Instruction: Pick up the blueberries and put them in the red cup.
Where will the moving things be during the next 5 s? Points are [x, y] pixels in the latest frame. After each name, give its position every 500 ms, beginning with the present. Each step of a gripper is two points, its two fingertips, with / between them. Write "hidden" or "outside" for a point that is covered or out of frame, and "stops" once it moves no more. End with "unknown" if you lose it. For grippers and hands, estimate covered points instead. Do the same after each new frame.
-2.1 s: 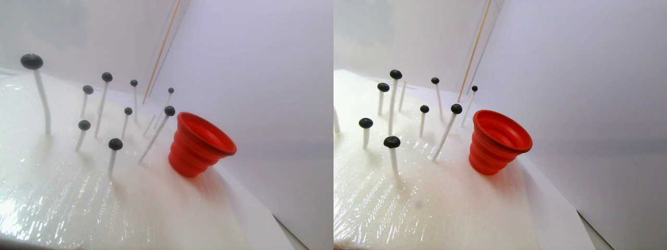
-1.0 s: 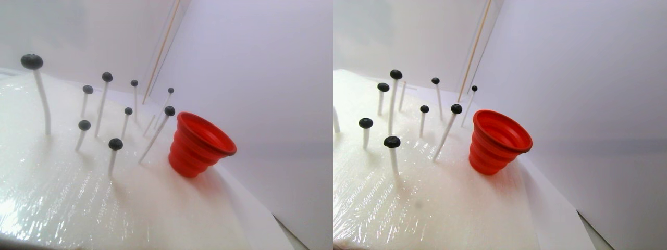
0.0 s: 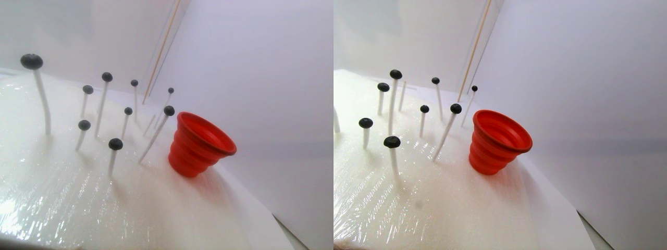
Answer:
black gripper with pink tips: outside outside outside outside outside [115, 4]/[131, 7] [114, 23]/[131, 27] [109, 39]/[127, 43] [105, 54]/[122, 59] [100, 70]/[118, 75] [99, 73]/[117, 78]

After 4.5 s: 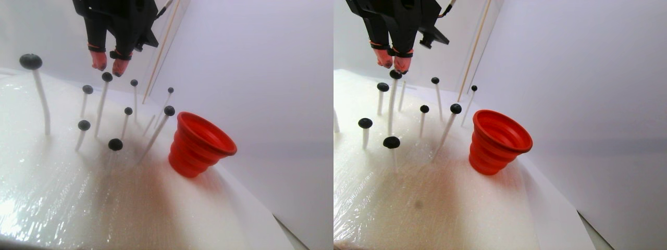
dark blueberry: [107, 77] [107, 77] [107, 77] [107, 77] [107, 77] [107, 77] [112, 68] [119, 54] [138, 49] [163, 50] [183, 55]
black gripper with pink tips: [100, 70]/[118, 75] [99, 73]/[117, 78] [99, 75]/[116, 81] [98, 78]/[115, 83] [99, 79]/[114, 84] [101, 80]/[114, 84] [106, 72]/[118, 76] [113, 58]/[127, 62] [130, 54]/[144, 57] [155, 55]/[169, 57] [176, 60]/[189, 62]

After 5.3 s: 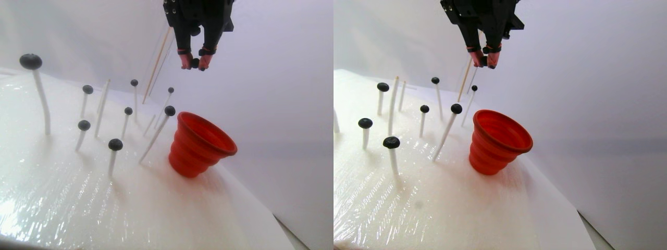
dark blueberry: [195, 63] [212, 77] [215, 88] hidden hidden hidden hidden hidden hidden hidden hidden
black gripper with pink tips: [188, 68]/[201, 70] [203, 82]/[218, 83] [208, 92]/[222, 94] [205, 94]/[220, 96] [200, 94]/[216, 96] [194, 93]/[210, 95] [184, 87]/[200, 89] [175, 81]/[189, 83] [168, 82]/[182, 85] [164, 87]/[177, 91] [162, 87]/[175, 92]

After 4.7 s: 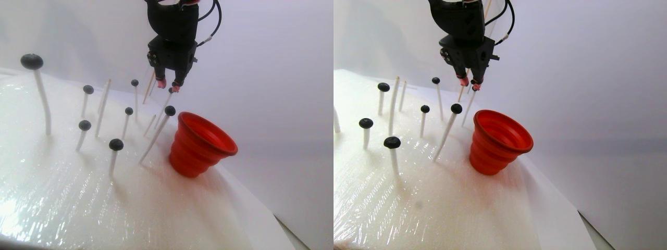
dark blueberry: [171, 91] [171, 91] [171, 91] [171, 90] [171, 90] [171, 88] [172, 83] [183, 77] [199, 75] [211, 71] [223, 68]
black gripper with pink tips: [162, 87]/[175, 92] [162, 87]/[176, 92] [163, 88]/[176, 92] [164, 89]/[176, 92] [165, 90]/[175, 93] [166, 89]/[176, 91] [167, 85]/[177, 87] [178, 79]/[188, 81] [193, 76]/[204, 78] [205, 72]/[216, 75] [217, 69]/[229, 72]

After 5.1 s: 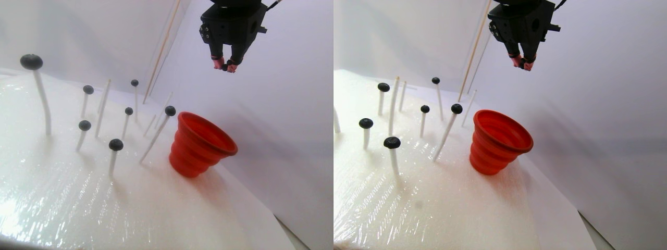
black gripper with pink tips: [219, 69]/[230, 72] [222, 83]/[234, 87] [222, 92]/[235, 97] [220, 100]/[235, 106] [206, 105]/[219, 111] [193, 102]/[203, 107] [185, 95]/[196, 100] [174, 86]/[184, 91] [172, 87]/[183, 92] [170, 94]/[181, 98] [170, 101]/[181, 106]

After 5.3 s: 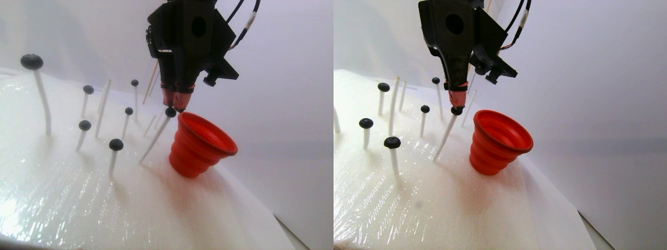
dark blueberry: [171, 111] [170, 108] [173, 113] [169, 108] [170, 109] [171, 109] [171, 110] [172, 110] [172, 109] [175, 101] [185, 100]

